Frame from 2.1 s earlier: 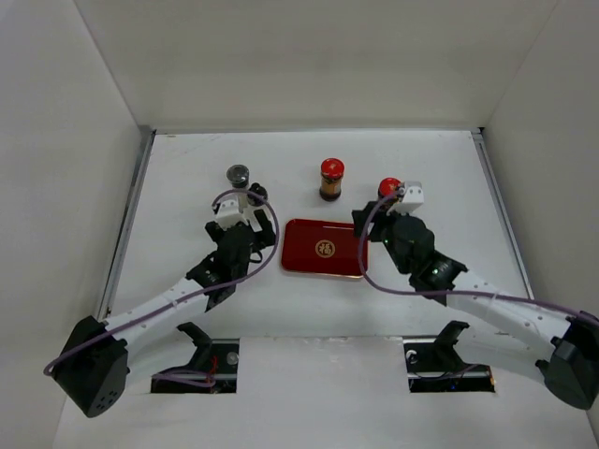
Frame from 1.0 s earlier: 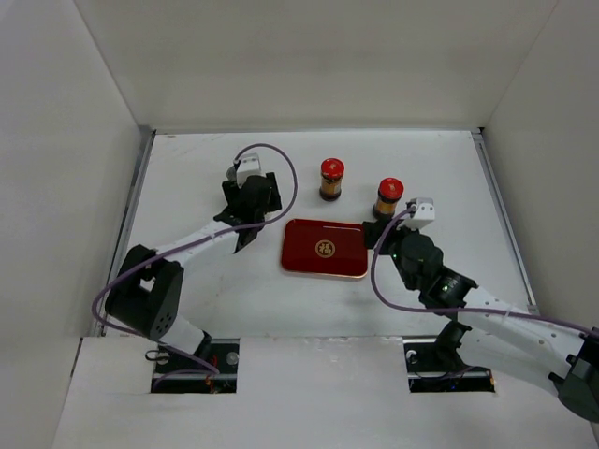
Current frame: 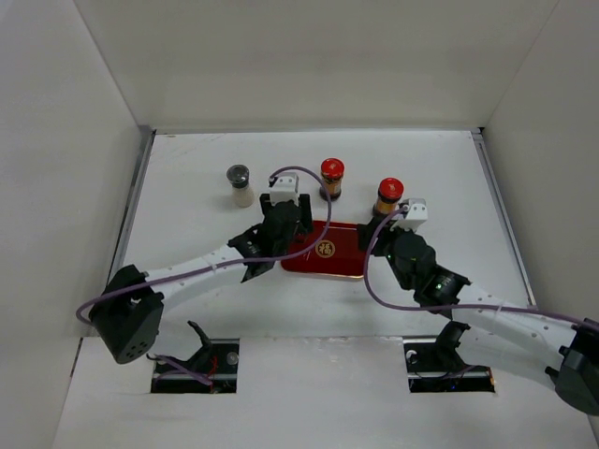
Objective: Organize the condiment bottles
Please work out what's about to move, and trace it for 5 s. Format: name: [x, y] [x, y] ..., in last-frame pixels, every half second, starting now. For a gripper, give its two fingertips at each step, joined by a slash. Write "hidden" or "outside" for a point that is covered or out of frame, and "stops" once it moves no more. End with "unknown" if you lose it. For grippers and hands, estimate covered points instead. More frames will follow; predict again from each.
red-lidded sauce jar: [387, 198] [387, 198] [387, 198] [387, 198] [382, 199] [335, 229] stops
red-lidded sauce jar: [331, 179] [331, 179] [331, 179] [331, 179] [331, 179] [331, 179] [331, 179] [331, 179] [331, 179] [335, 179] [364, 189]
robot's left gripper: [285, 208]/[306, 209] [293, 218]/[313, 220] [279, 210]/[314, 211] [252, 219]/[285, 217] [252, 218]/[285, 216] [247, 217]/[280, 214] [245, 218]/[277, 215] [245, 218]/[278, 215] [247, 219]/[280, 216] stops
robot's right gripper: [358, 224]/[380, 224] [357, 221]/[386, 222] [374, 183]/[406, 189] [373, 190]/[402, 193] [373, 190]/[397, 192] [327, 216]/[352, 213] [316, 212]/[347, 208] [325, 163]/[356, 162] [317, 181]/[345, 176] [325, 177]/[348, 174] [358, 187]/[383, 188]

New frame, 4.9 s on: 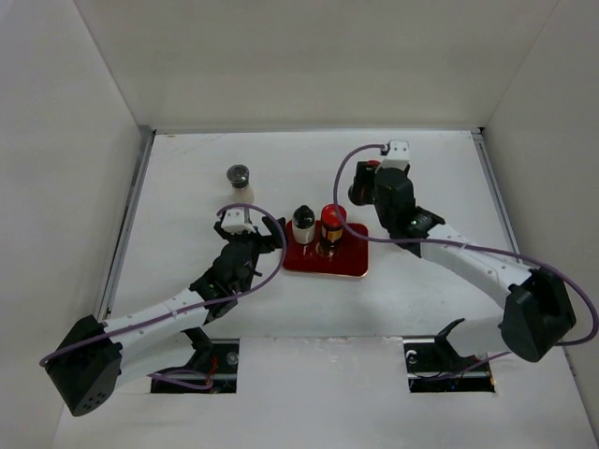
red-lidded sauce jar: [365, 182] [359, 220] [353, 224] stops
small white-lidded jar: hidden [404, 229] [404, 229] [404, 229] hidden hidden hidden hidden [346, 253] stops
robot's left gripper: [250, 220]/[283, 217] [251, 220]/[283, 217] [251, 220]/[284, 218] [250, 218]/[282, 215] [250, 218]/[282, 215] [244, 217]/[276, 213] [228, 218]/[260, 211] [219, 209]/[251, 198] [222, 179]/[251, 169] [229, 197]/[250, 192] [265, 231]/[287, 232]
robot's right gripper: [356, 178]/[381, 178] [350, 213]/[375, 212] [340, 216]/[370, 214] [375, 196]/[407, 204] [388, 218]/[417, 227] [384, 236]/[407, 241] [340, 256]/[363, 253] [329, 249]/[361, 244] [341, 239]/[374, 236] [345, 240]/[377, 238] [355, 235]/[387, 235]

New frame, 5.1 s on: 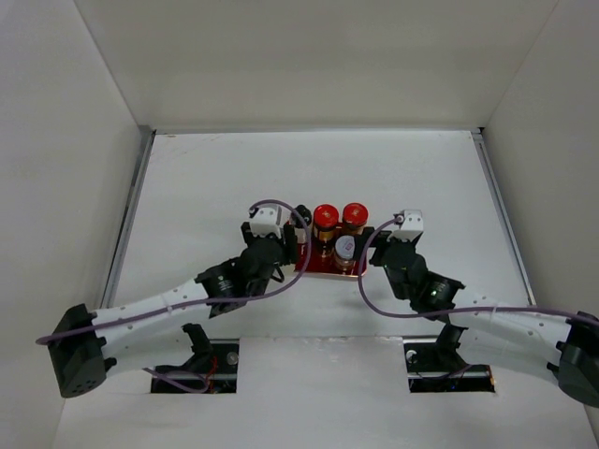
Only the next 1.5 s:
robot's left gripper: [271, 233]/[294, 235] [287, 230]/[308, 233] [278, 218]/[314, 220] [205, 235]/[234, 218]
robot's right gripper: [356, 235]/[387, 235] [354, 237]/[385, 237] [356, 236]/[387, 237] [379, 234]/[382, 235]

